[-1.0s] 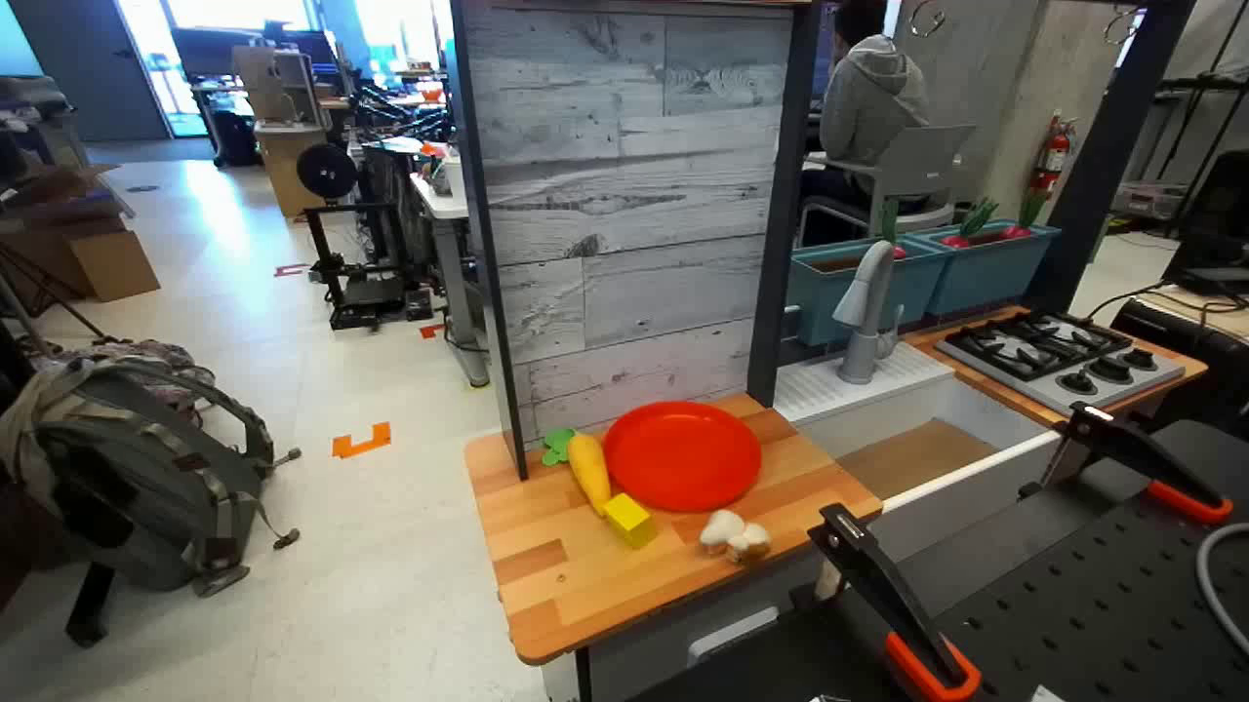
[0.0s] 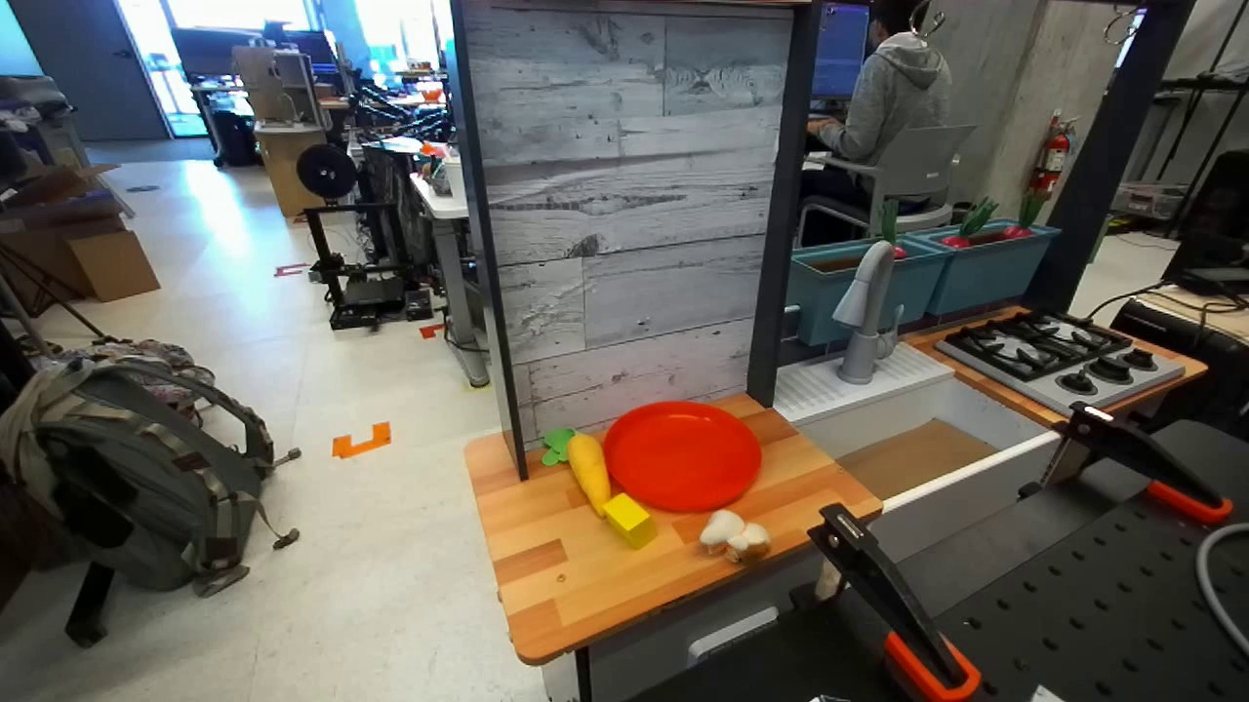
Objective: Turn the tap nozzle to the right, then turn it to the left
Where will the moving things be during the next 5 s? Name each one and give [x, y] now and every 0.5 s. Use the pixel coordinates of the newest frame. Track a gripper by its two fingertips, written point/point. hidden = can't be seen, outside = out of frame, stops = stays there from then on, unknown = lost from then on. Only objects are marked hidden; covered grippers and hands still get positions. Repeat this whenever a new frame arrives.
gripper: outside [1003, 135]/[922, 125] [987, 213]/[908, 202] [954, 246]/[879, 231] [920, 270]/[849, 255] [887, 284]/[841, 274] [882, 286]/[863, 282] [902, 287]/[882, 284] [921, 285]/[903, 285] [934, 282]/[912, 284] [993, 248]/[942, 258]

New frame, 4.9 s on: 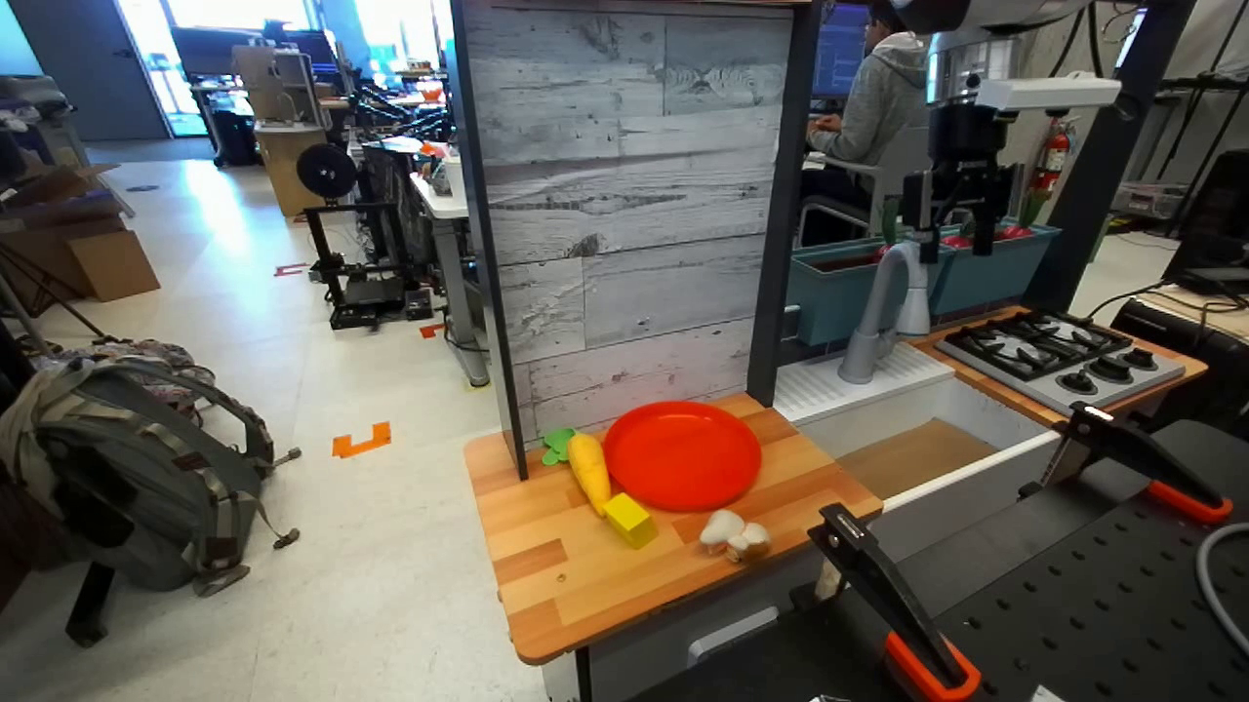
gripper: [981, 255]/[933, 264] [1041, 212]/[987, 227] [1092, 158]/[1034, 164] [1037, 190]/[972, 175] [991, 256]/[925, 246] [968, 283]/[908, 275] [933, 281]/[910, 278] [918, 280]/[901, 277] [890, 278]/[873, 273] stops

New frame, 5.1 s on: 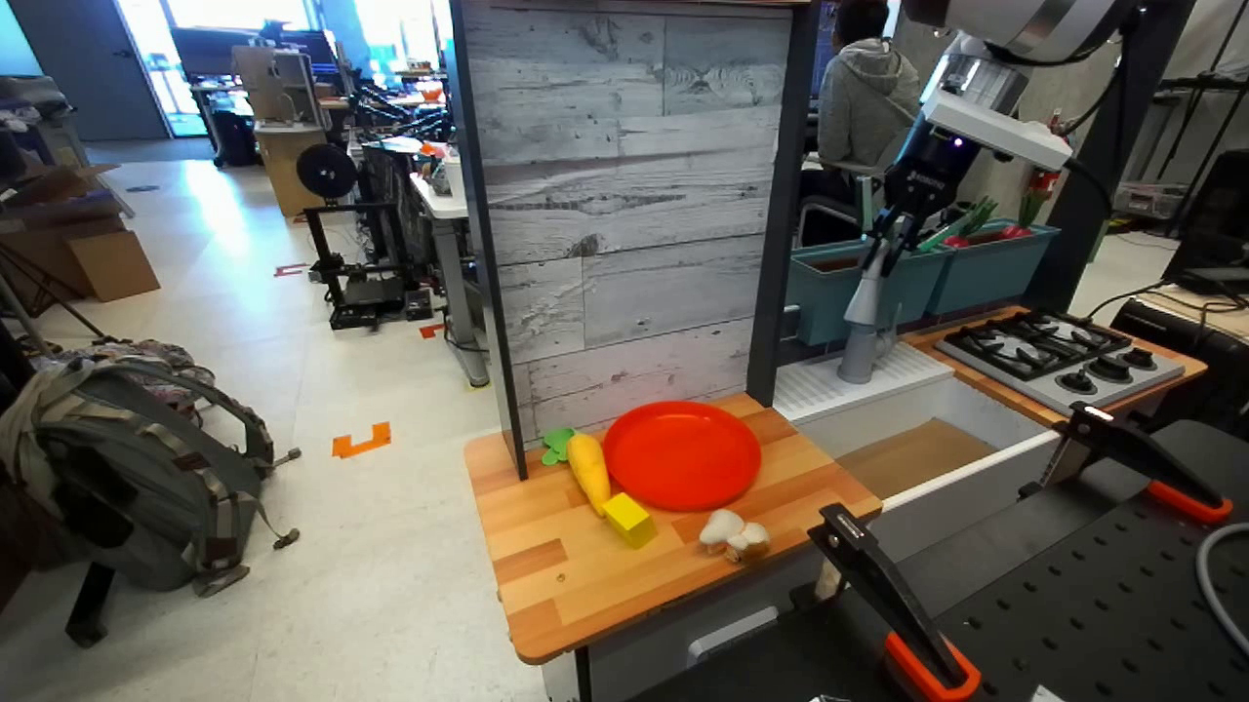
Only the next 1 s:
gripper: [880, 276]/[864, 270] [882, 274]/[836, 257] [887, 267]/[825, 243]

